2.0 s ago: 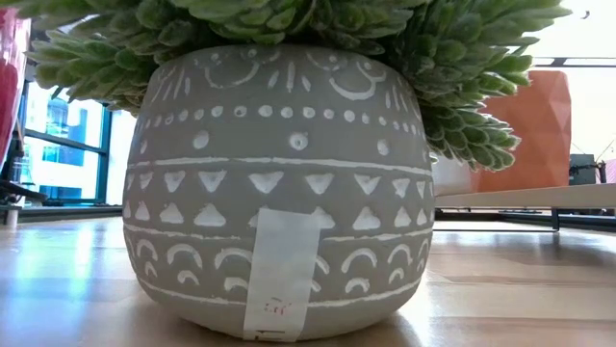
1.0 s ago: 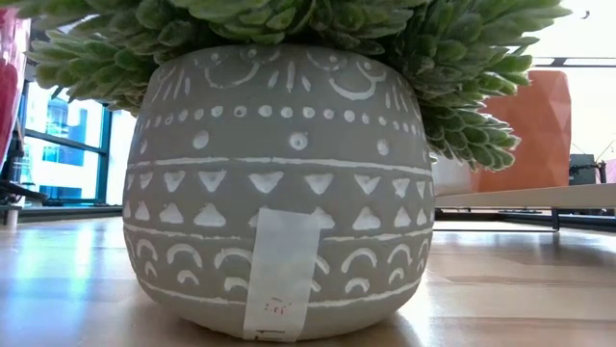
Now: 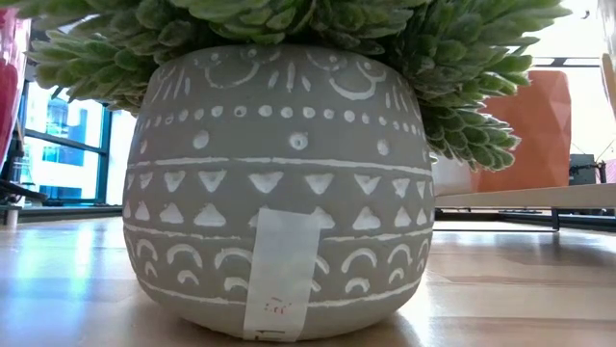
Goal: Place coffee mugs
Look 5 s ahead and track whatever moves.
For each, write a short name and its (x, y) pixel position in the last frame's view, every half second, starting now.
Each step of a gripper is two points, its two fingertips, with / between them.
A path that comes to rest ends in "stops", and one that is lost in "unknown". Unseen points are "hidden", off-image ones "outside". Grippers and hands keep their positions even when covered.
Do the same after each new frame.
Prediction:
yellow mug: (614, 53) (612, 85) (611, 86) (609, 86) (608, 87) (608, 87) (608, 86) (608, 86) (607, 86) (606, 87) (602, 88)
gripper: (610, 92)/(614, 82) (578, 114)/(614, 101) (572, 116)/(614, 103) (566, 117)/(614, 105) (562, 119)/(614, 106) (562, 119)/(614, 106) (562, 120)/(614, 106) outside outside outside outside

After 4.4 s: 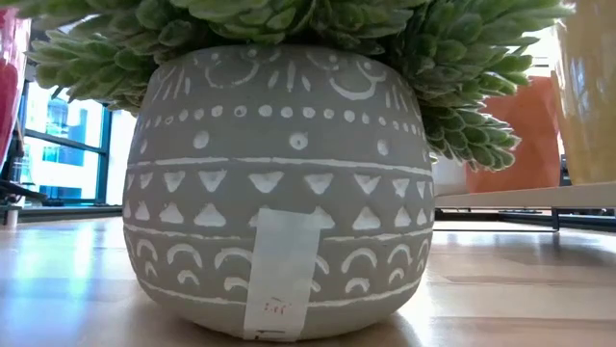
yellow mug: (606, 87) (603, 88) (600, 90) (593, 91) (582, 93) (578, 93) (575, 93) stops

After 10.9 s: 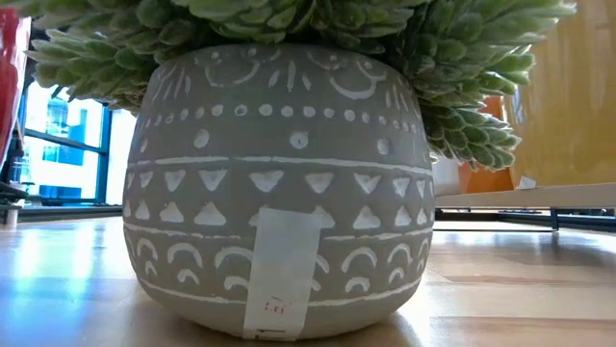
gray faceted mug: hidden hidden hidden hidden hidden hidden hidden hidden hidden (416, 116) (443, 154)

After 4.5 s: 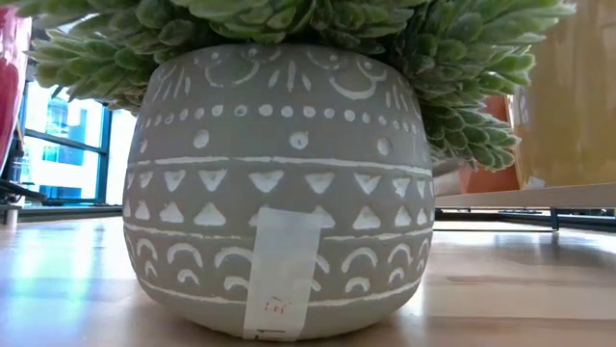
gray faceted mug: (416, 116) (443, 154) (442, 172) (437, 193) (434, 200) stops

